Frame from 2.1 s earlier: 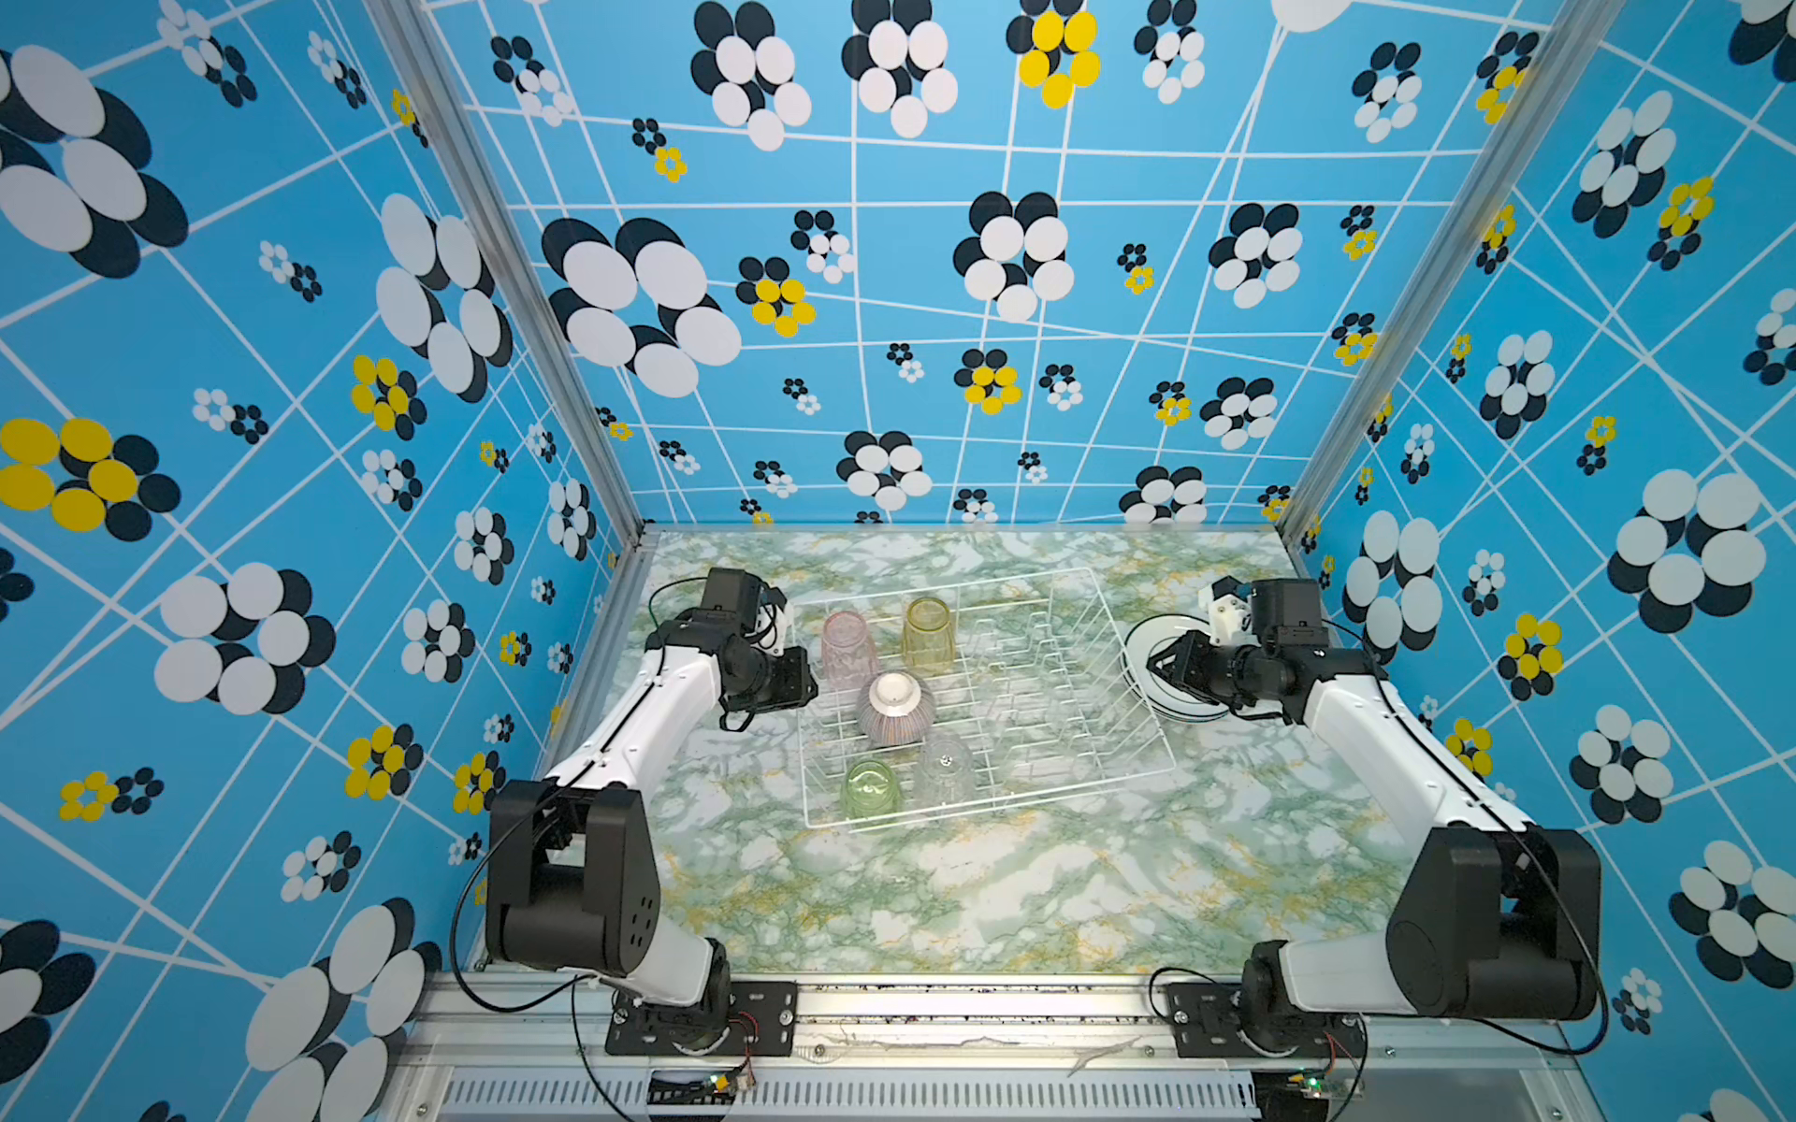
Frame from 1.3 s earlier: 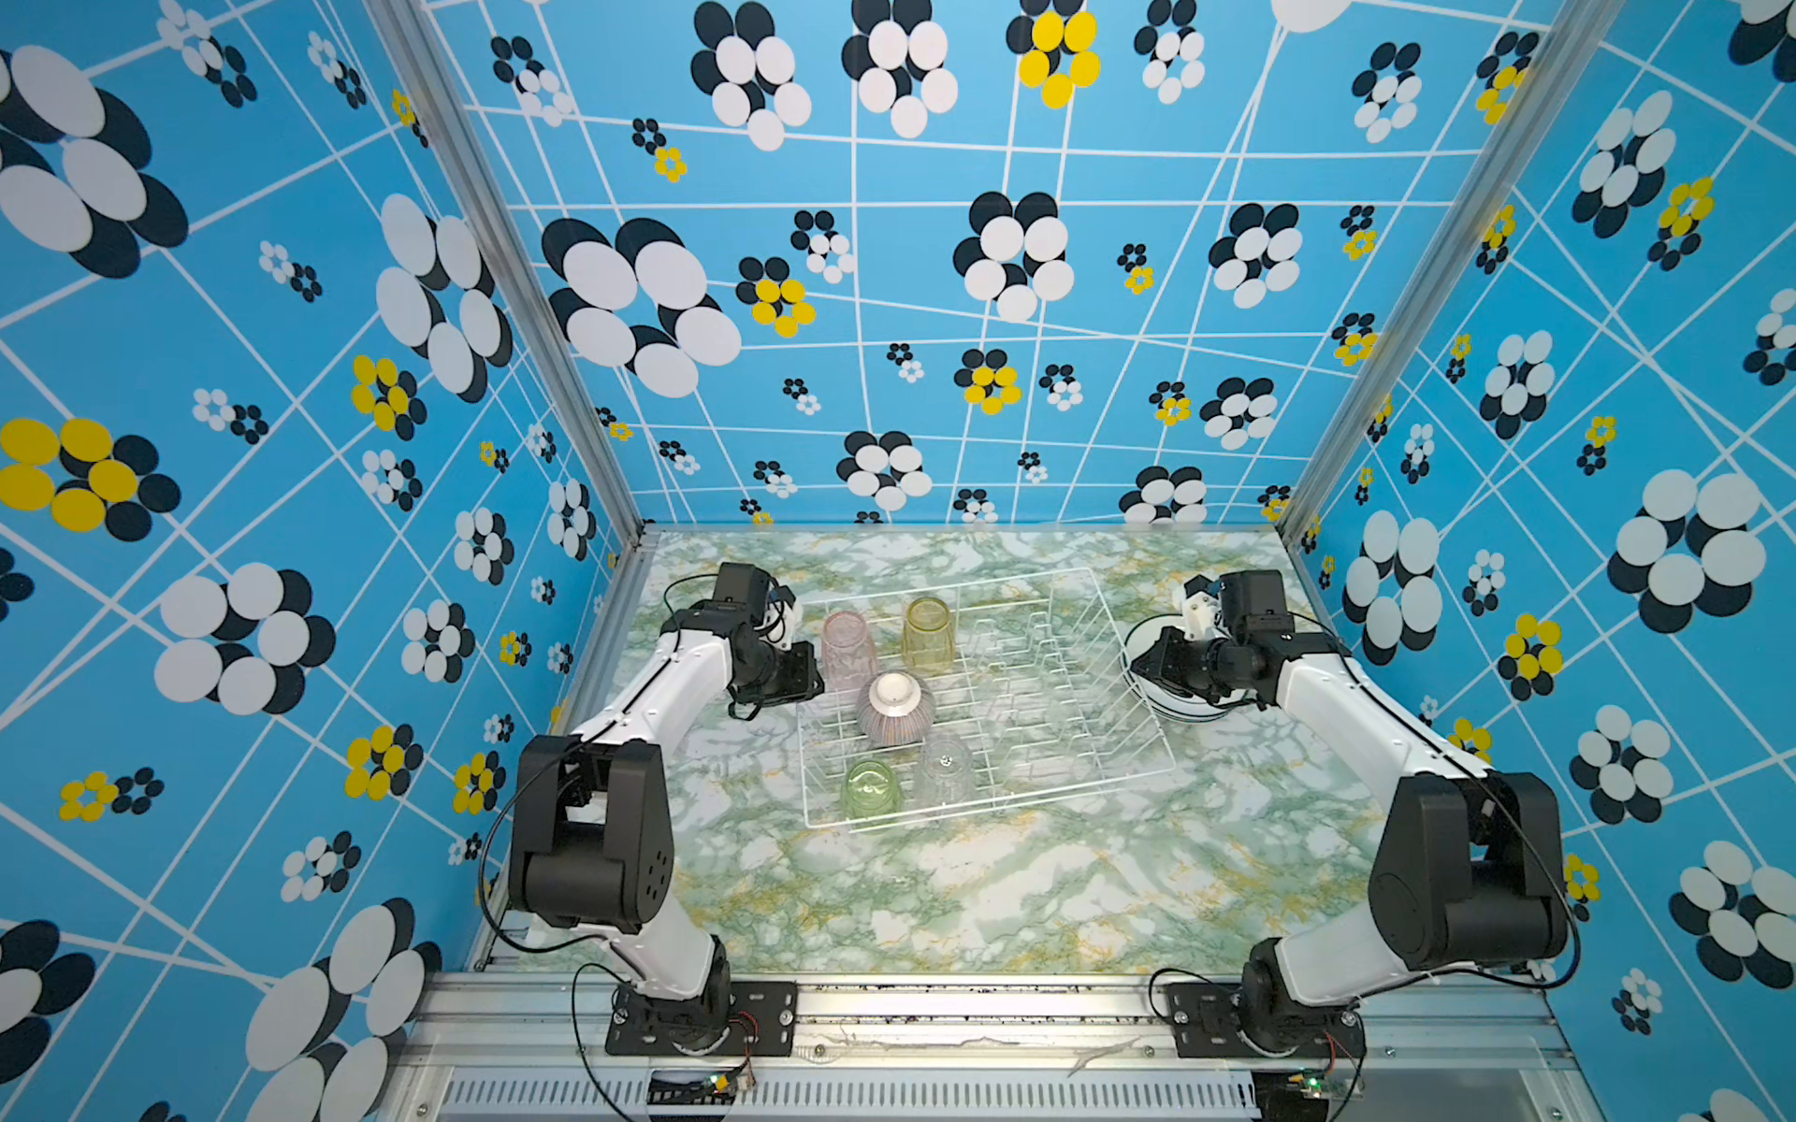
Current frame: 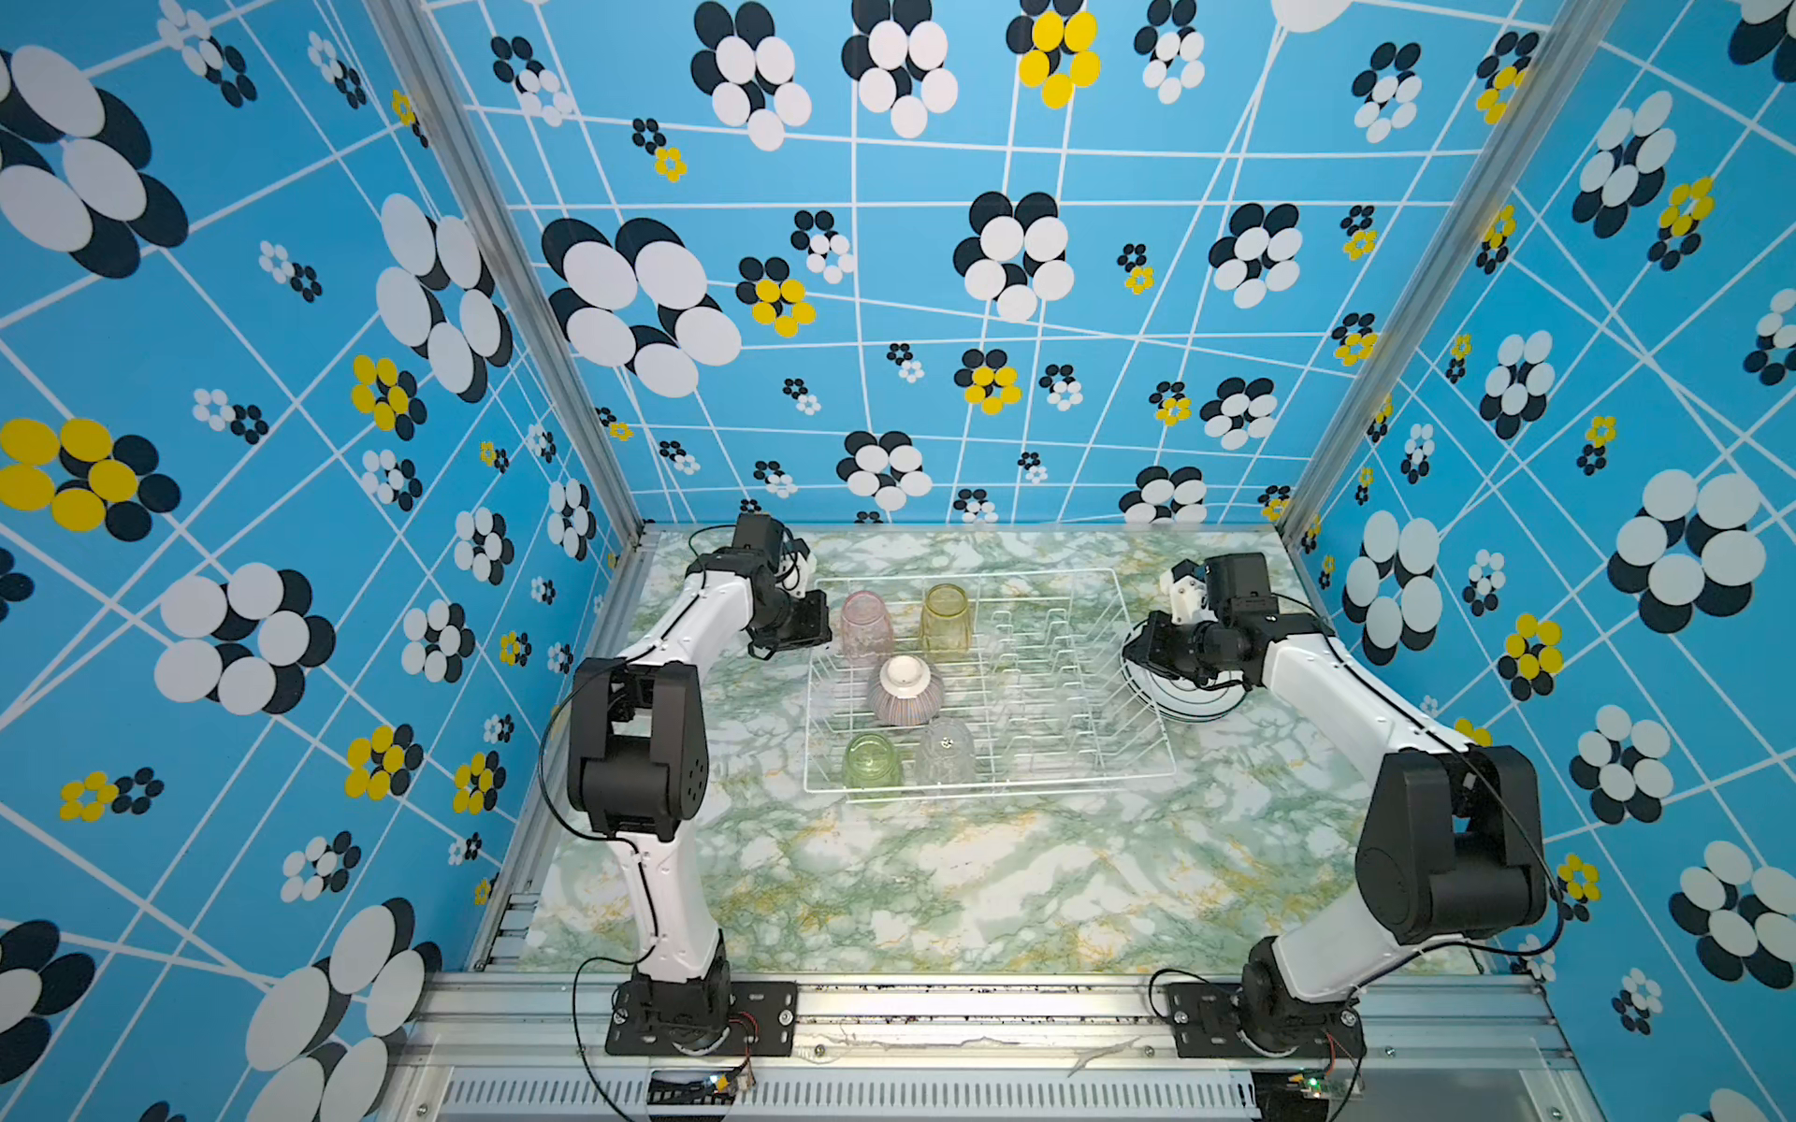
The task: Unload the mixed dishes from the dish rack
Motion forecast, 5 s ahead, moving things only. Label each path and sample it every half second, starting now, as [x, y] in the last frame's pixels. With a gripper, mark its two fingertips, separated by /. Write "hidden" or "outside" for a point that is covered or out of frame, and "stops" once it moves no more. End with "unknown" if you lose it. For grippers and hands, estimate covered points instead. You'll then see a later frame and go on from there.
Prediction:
clear glass: [948, 749] [948, 749] [948, 749] [948, 749] hidden hidden hidden [951, 746] [965, 718] [1007, 680] [1033, 654]
robot's left gripper: [823, 638]/[832, 637] [793, 642]/[831, 636] [813, 621]/[869, 637] [900, 698]/[954, 732] [923, 733]/[977, 766] [923, 740]/[977, 771] [926, 738]/[973, 764] [924, 733]/[971, 756] [929, 701]/[975, 715] [969, 664]/[1006, 668] [1006, 632]/[1031, 632]
robot's right gripper: [1124, 652]/[1125, 652] [1115, 645]/[1135, 653] [1118, 623]/[1154, 638] [1122, 638]/[1159, 653] [1125, 649]/[1163, 664] [1128, 653]/[1167, 668] [1127, 653]/[1166, 668] [1123, 654]/[1161, 670] [1099, 664]/[1120, 676] [1087, 672]/[1092, 679] [1079, 661]/[1079, 664]

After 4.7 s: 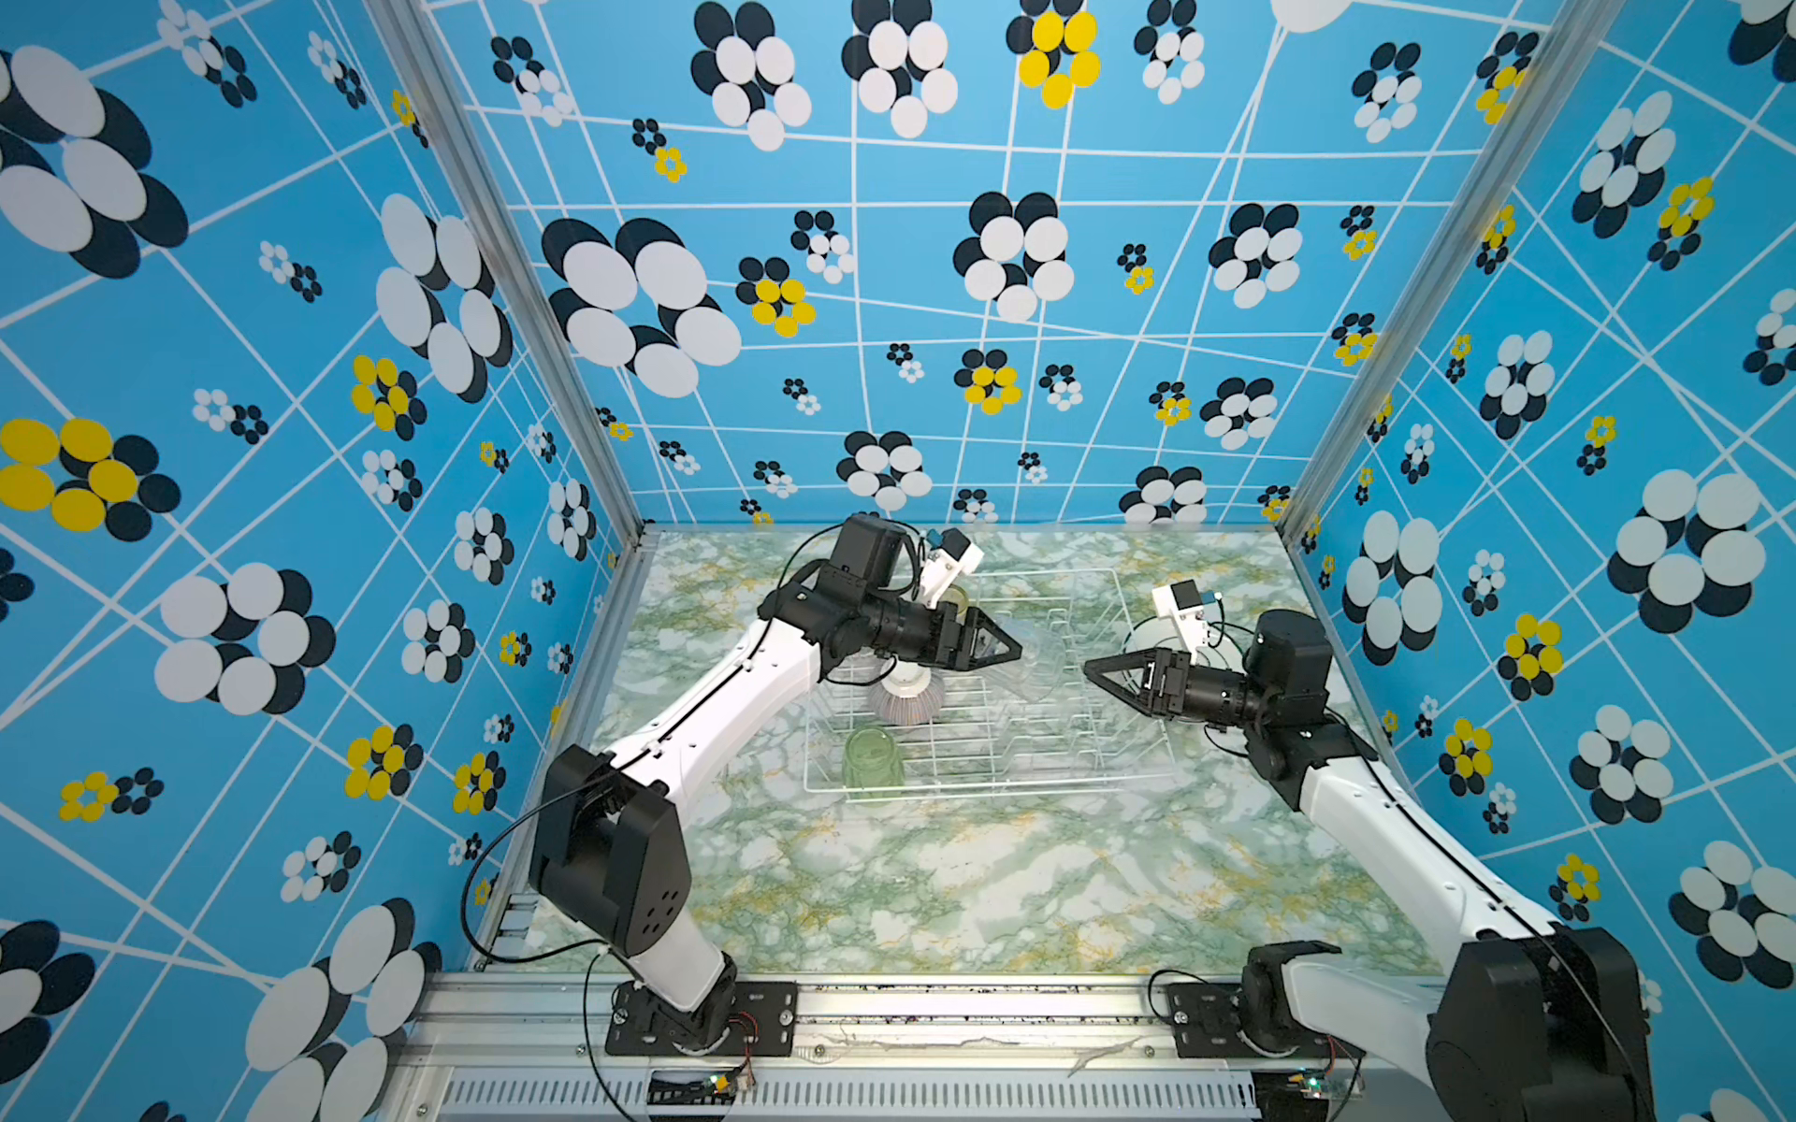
clear glass: [1024, 665] [1038, 647] [1052, 628] [1064, 628] [1069, 637] [1108, 645] hidden hidden hidden hidden hidden
robot's left gripper: [988, 650]/[1019, 651] [1013, 627]/[1036, 625] [1029, 623]/[1047, 618] [1051, 625]/[1064, 618] [1043, 637]/[1058, 632] [965, 626]/[996, 627] [843, 646]/[899, 657] [812, 655]/[870, 665] [815, 662]/[873, 672] stops
robot's right gripper: [1085, 668]/[1088, 673] [1079, 657]/[1077, 660] [1079, 645]/[1077, 646] [1076, 626]/[1075, 626] [1073, 637]/[1073, 637] [1111, 663]/[1113, 662] [1212, 731]/[1217, 732] [1205, 759]/[1210, 760] [1196, 758]/[1201, 758] [1213, 747]/[1219, 747] [1137, 823]/[1142, 822]

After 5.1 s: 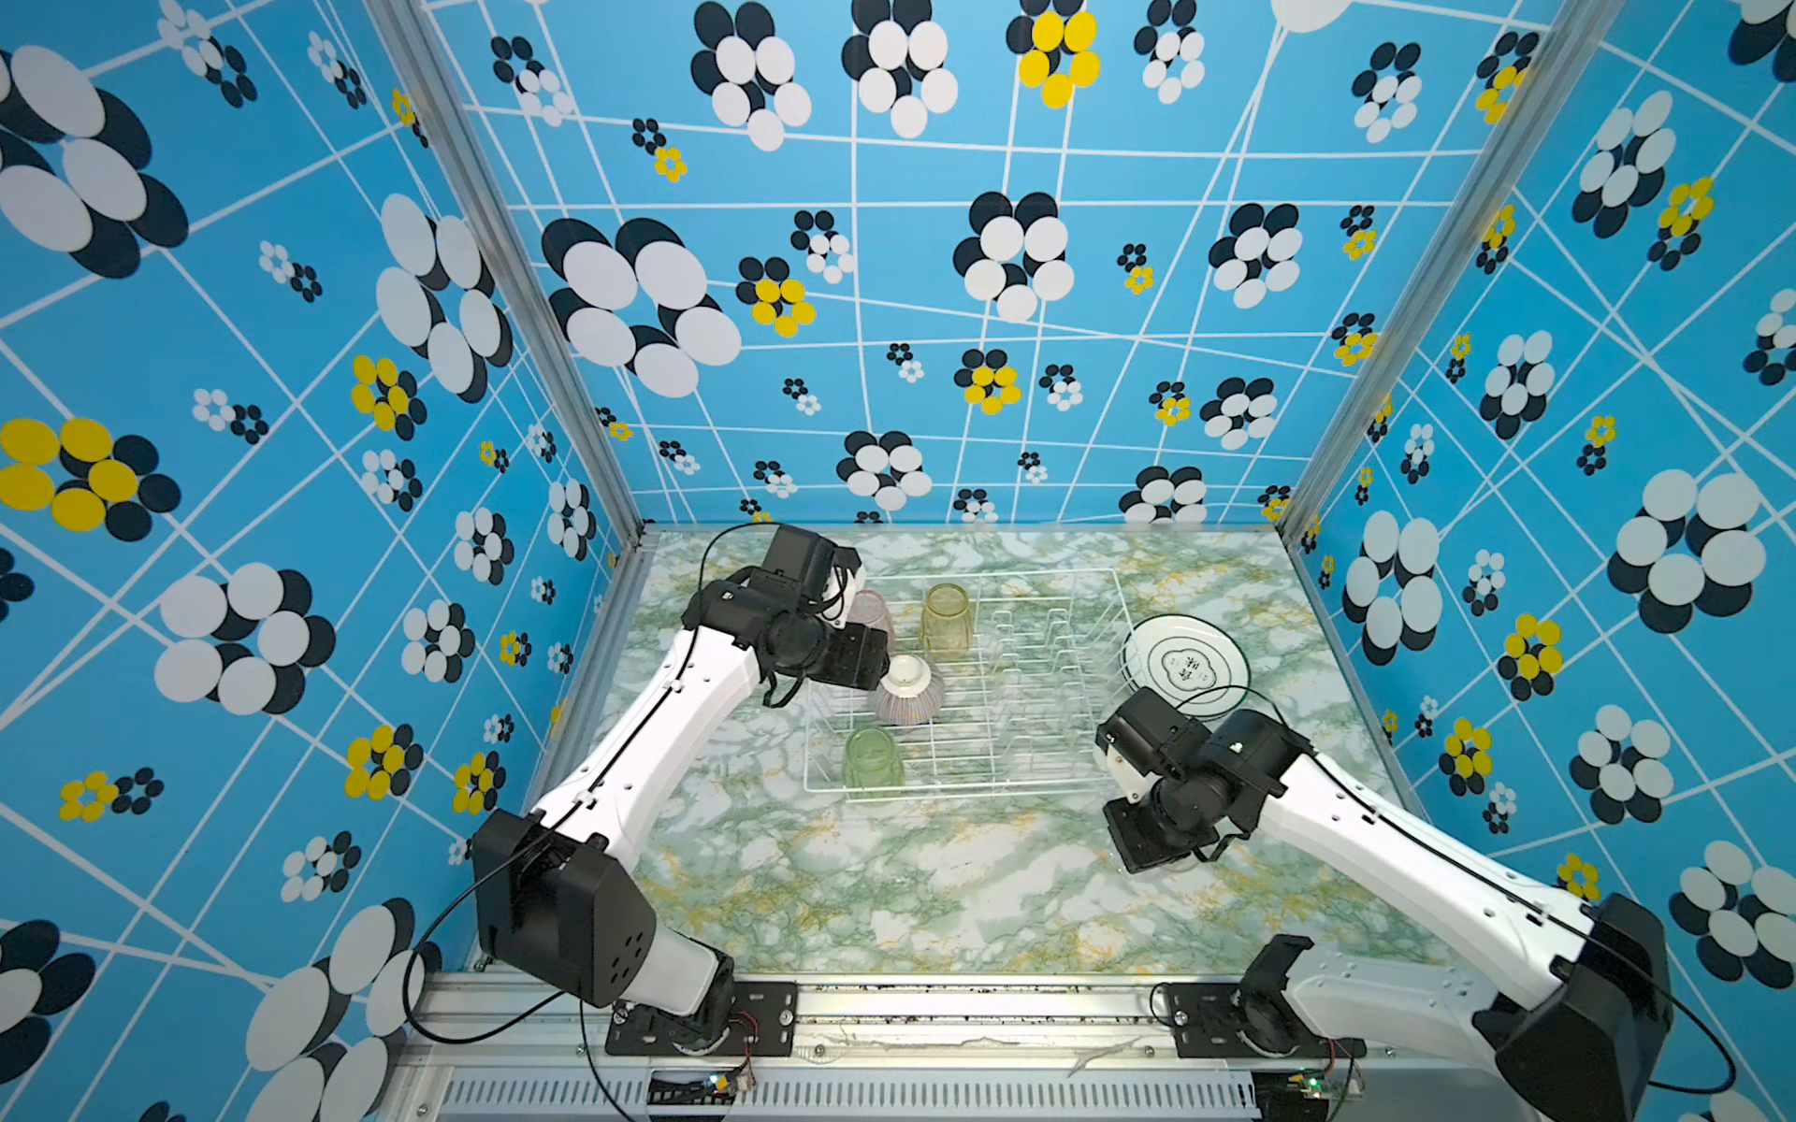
green glass: [873, 760] [873, 760] [873, 760] [873, 760] [873, 760] [873, 760] [873, 760] [873, 760] [875, 759] [890, 751] [924, 729]
robot's left gripper: [830, 659]/[887, 668] [832, 660]/[888, 668] [831, 660]/[887, 668] [831, 671]/[887, 681] [835, 695]/[893, 710] [842, 727]/[905, 750] [843, 742]/[905, 763] [838, 756]/[899, 778] [846, 759]/[897, 777] [858, 756]/[909, 769] [892, 727]/[937, 730]
robot's right gripper: [1124, 852]/[1129, 851] [1104, 856]/[1108, 855] [1105, 842]/[1109, 841] [1097, 836]/[1108, 833] [1082, 822]/[1129, 807] [1075, 788]/[1130, 773] [1070, 782]/[1125, 766] [1071, 774]/[1125, 760] [1071, 777]/[1126, 764] [1044, 759]/[1093, 747] [1023, 740]/[1045, 734]

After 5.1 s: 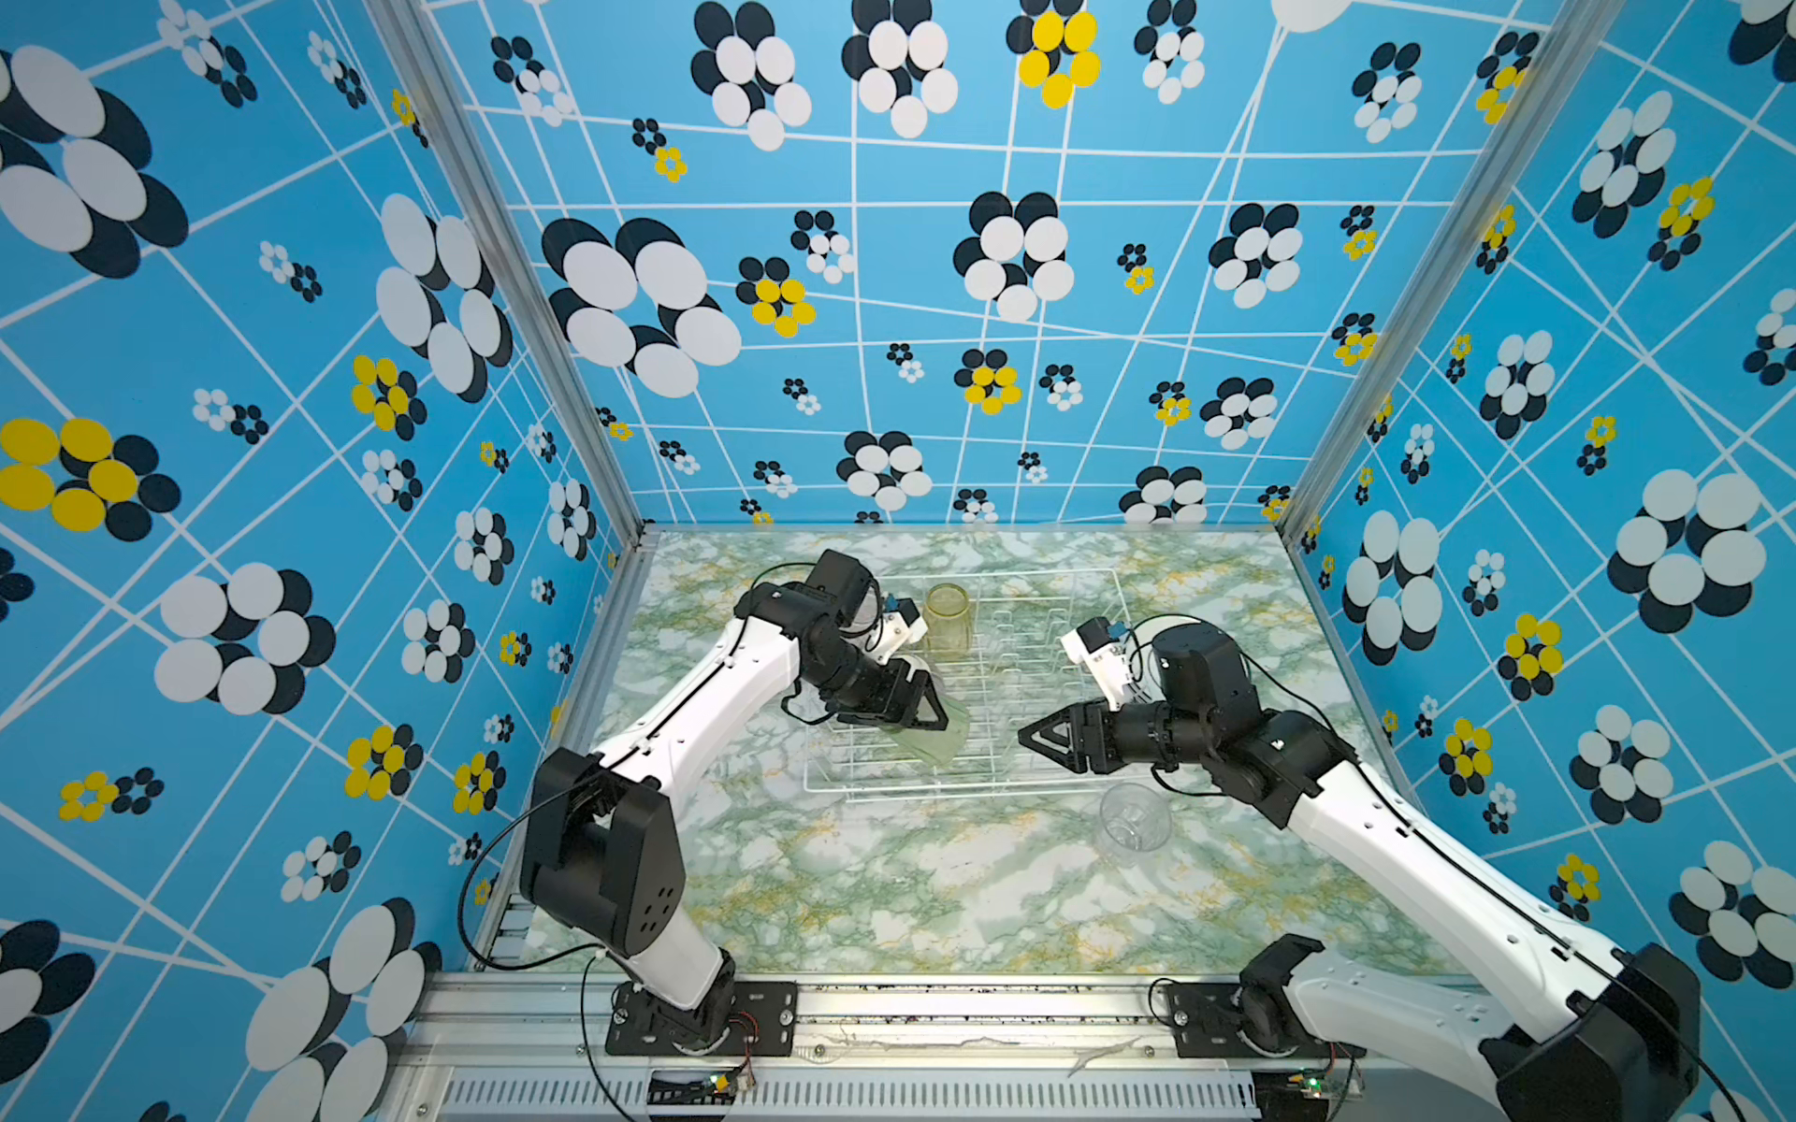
green glass: [929, 726] [973, 692] [996, 676] [1014, 668] [1020, 670] [1041, 684] [1058, 704] [1058, 749] [1058, 793] [1058, 819] [1058, 819]
robot's left gripper: [901, 722]/[944, 725] [960, 685]/[984, 680] [988, 676]/[1001, 667] [1012, 673]/[1018, 663] [1008, 669]/[1017, 659] [956, 643]/[974, 633] [882, 644]/[929, 649] [849, 639]/[906, 651] stops
robot's right gripper: [1020, 737]/[1040, 731] [1013, 719]/[1027, 714] [1006, 696]/[1013, 691] [1004, 686]/[1005, 684] [1010, 683]/[1011, 682] [1020, 701]/[1022, 700] [1058, 719]/[1060, 718] [1048, 799]/[1051, 797] [1033, 841]/[1036, 839] stops

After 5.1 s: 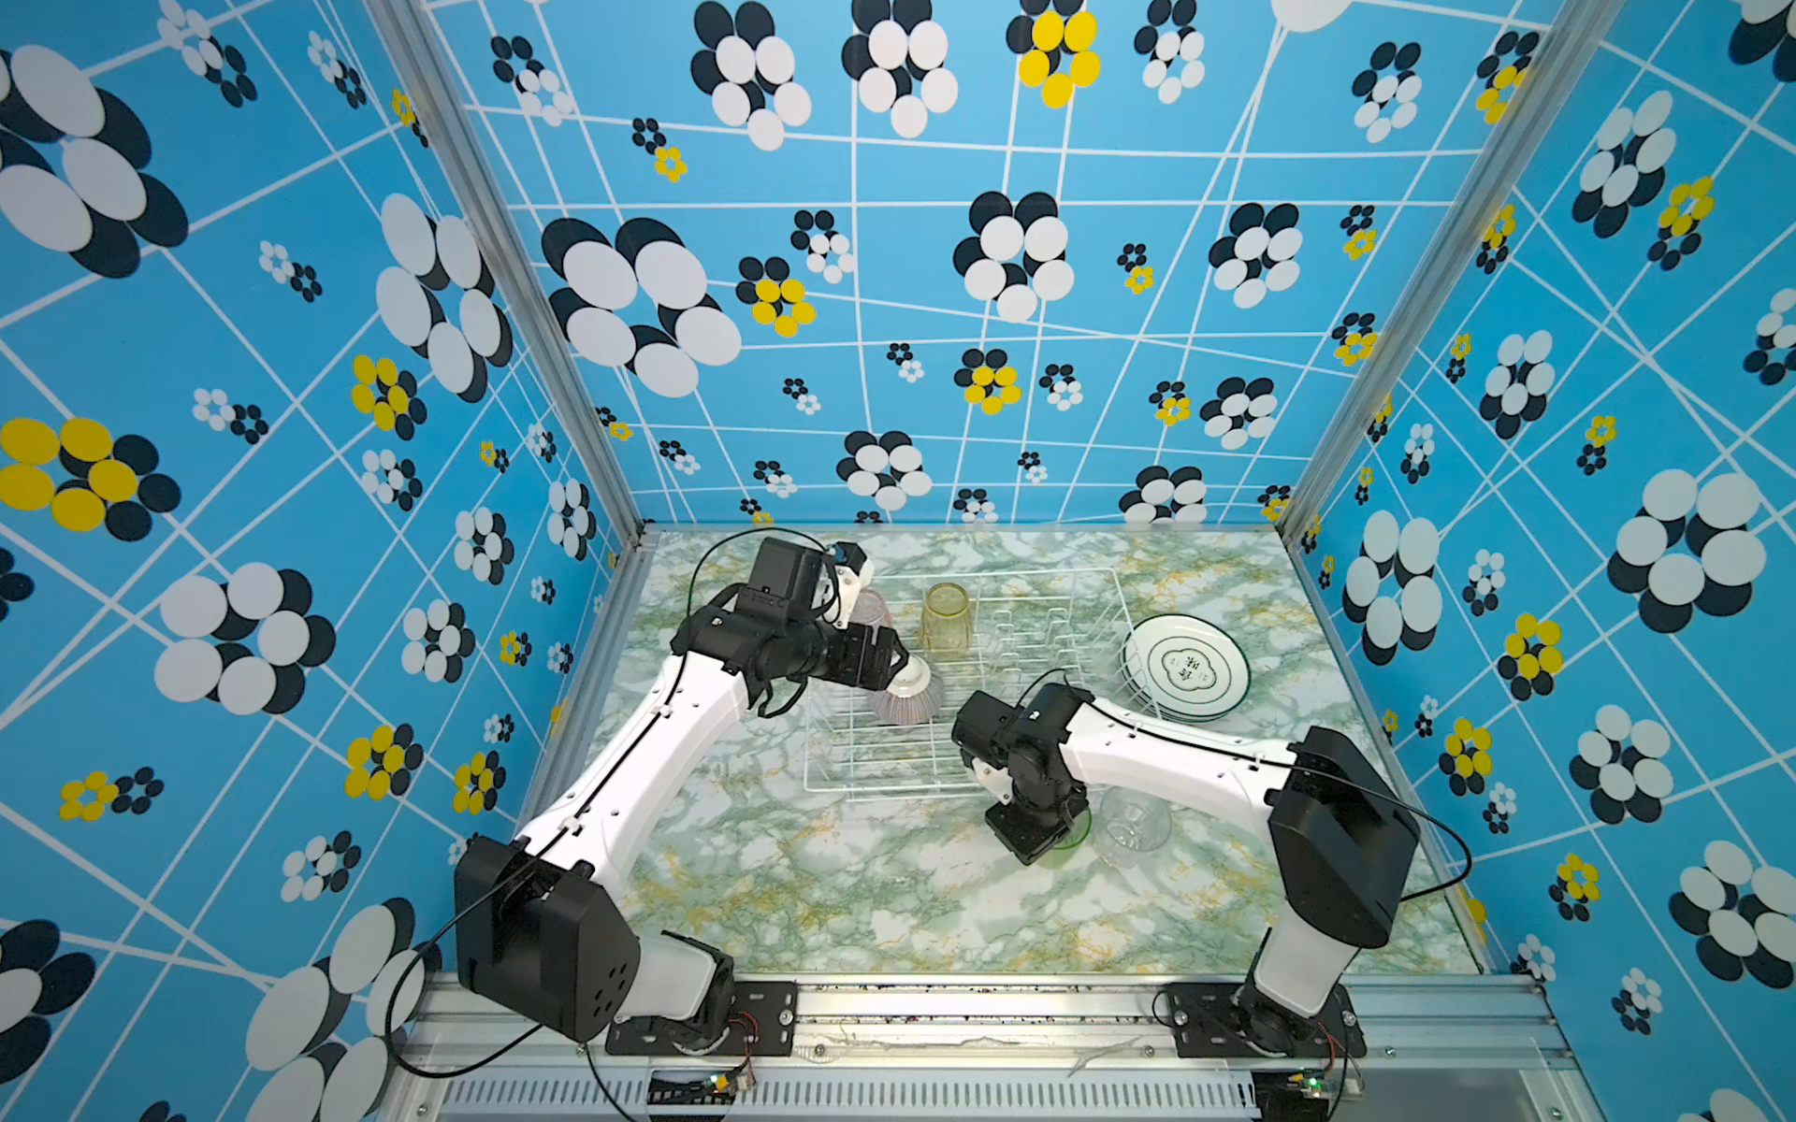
robot's left gripper: [849, 649]/[906, 659] [849, 648]/[907, 660] [849, 654]/[907, 667] [849, 659]/[907, 671] [872, 645]/[929, 661] [898, 617]/[952, 630] [920, 600]/[974, 612] [922, 603]/[973, 616] [929, 606]/[965, 618] [934, 612]/[974, 625] [939, 619]/[979, 626]
robot's right gripper: [1028, 852]/[1032, 850] [1028, 855]/[1037, 847] [1025, 851]/[1049, 830] [1028, 823]/[1061, 796] [1052, 719]/[1101, 700] [1068, 677]/[1121, 664] [1080, 658]/[1133, 648] [1086, 659]/[1137, 651] [1084, 656]/[1134, 650] [1080, 658]/[1129, 652] [1048, 661]/[1085, 659]

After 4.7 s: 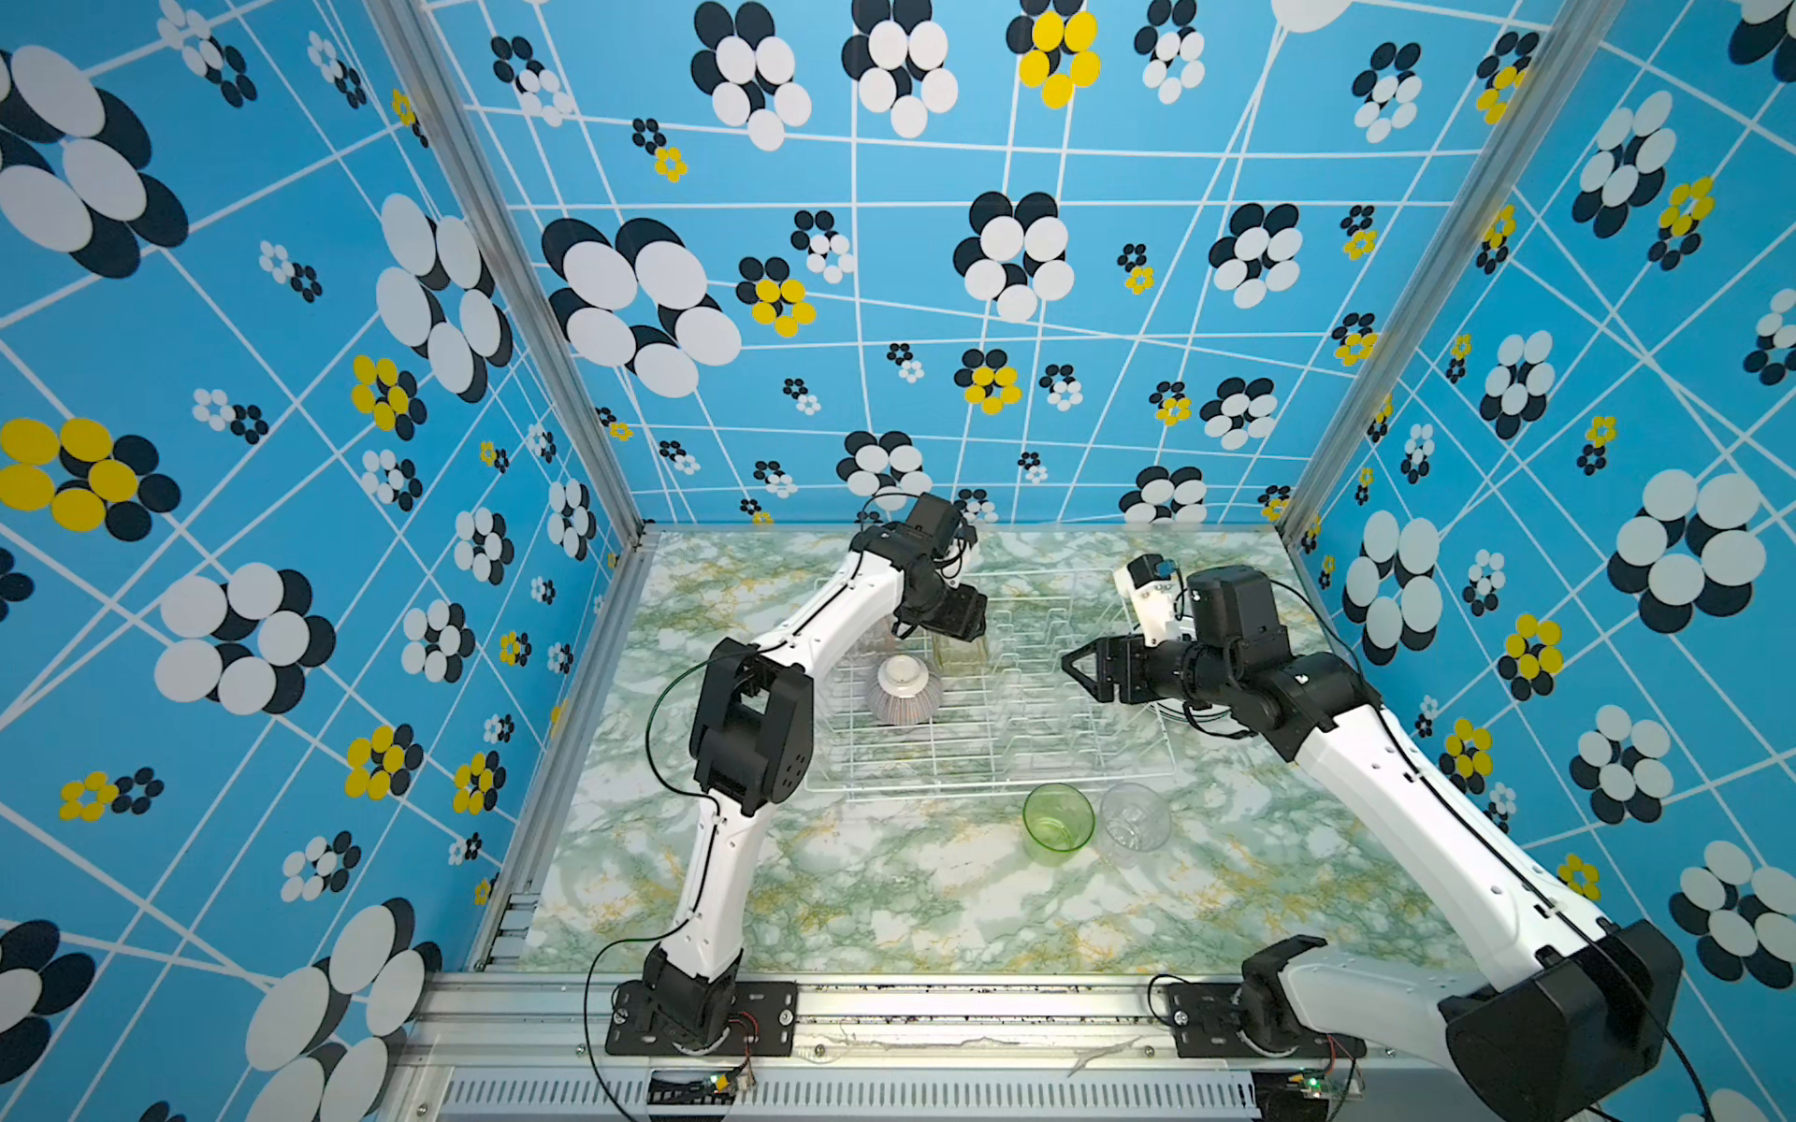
yellow glass: [957, 642] [961, 640] [977, 625] [992, 611] [1011, 592] [1024, 589] [1036, 589] [1046, 590] [1055, 591] [1069, 595] [1076, 597]
robot's left gripper: [941, 619]/[981, 630] [938, 621]/[976, 623] [952, 605]/[984, 601] [975, 593]/[999, 585] [993, 581]/[1009, 569] [1021, 564]/[1031, 552] [1020, 584]/[1032, 571] [1021, 586]/[1033, 573] [1032, 587]/[1042, 574] [1055, 587]/[1063, 572] [1061, 587]/[1068, 573]
robot's right gripper: [1064, 662]/[1108, 657] [1040, 661]/[1069, 663] [1028, 653]/[1040, 657] [1025, 634]/[1034, 639] [1025, 619]/[1031, 622] [1025, 615]/[1030, 618] [1055, 624]/[1068, 619] [1083, 616]/[1099, 617] [1069, 599]/[1076, 600] [1064, 593]/[1065, 595] [1065, 590]/[1065, 590]

